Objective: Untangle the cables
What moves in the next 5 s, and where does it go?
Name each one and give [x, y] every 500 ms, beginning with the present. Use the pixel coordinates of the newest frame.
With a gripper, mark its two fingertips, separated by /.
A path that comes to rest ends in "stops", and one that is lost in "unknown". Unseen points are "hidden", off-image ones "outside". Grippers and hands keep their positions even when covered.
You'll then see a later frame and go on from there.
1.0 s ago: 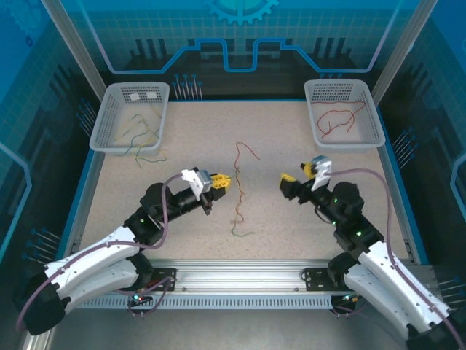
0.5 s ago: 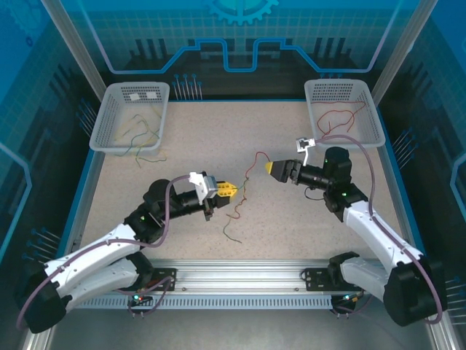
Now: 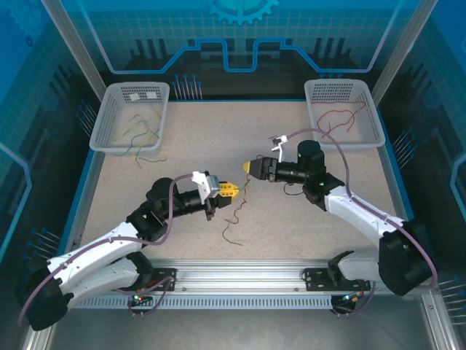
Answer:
red cable: [245, 187] [279, 173] [312, 158] [334, 164] [343, 188] [339, 177] stops
green cable: [237, 210] [241, 188] [246, 166] [212, 156] [164, 147] [178, 125] [146, 111] [139, 111] [144, 116] [145, 120] [146, 123]
yellow cable: [238, 206] [250, 186] [262, 166] [235, 157] [164, 145] [177, 126] [140, 106] [132, 107] [137, 115] [138, 118] [138, 120]
robot's left gripper: [238, 190]/[238, 190] [233, 188]/[233, 188] [208, 176]/[208, 176] [172, 163]/[172, 163] [154, 150]/[154, 150] [143, 124]/[144, 124] [106, 77]/[107, 77] [102, 79]/[103, 79] [128, 102]/[129, 102] [143, 125]/[143, 125] [143, 123]/[144, 123]
robot's right gripper: [244, 166]/[250, 167] [256, 158]/[256, 158] [312, 151]/[313, 151] [340, 157]/[341, 157] [359, 161]/[359, 162] [353, 157]/[353, 157] [353, 159]/[353, 159] stops

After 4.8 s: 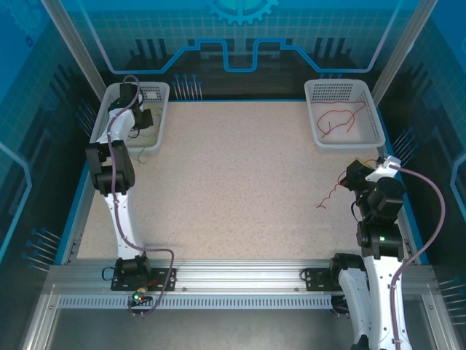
red cable: [341, 179] [340, 178] [330, 169] [336, 107] [355, 103] [366, 107] [364, 111] [359, 114] stops
robot's left gripper: [143, 125]/[144, 125] [136, 120]/[152, 118] [132, 92]/[156, 90] [211, 149]/[231, 158] [210, 151]/[230, 161] [207, 155]/[229, 165] [185, 152]/[213, 158] [160, 163]/[186, 161] [163, 167]/[190, 168] [141, 175]/[167, 171] [150, 164]/[175, 163]
robot's right gripper: [356, 160]/[356, 160] [356, 160]/[356, 160] [341, 152]/[341, 152] [342, 71]/[342, 71] [354, 76]/[355, 76] [355, 79]/[369, 84] [343, 87]/[370, 94] [342, 125]/[365, 132] [323, 146]/[348, 151] [308, 172]/[334, 171] [303, 164]/[328, 161]

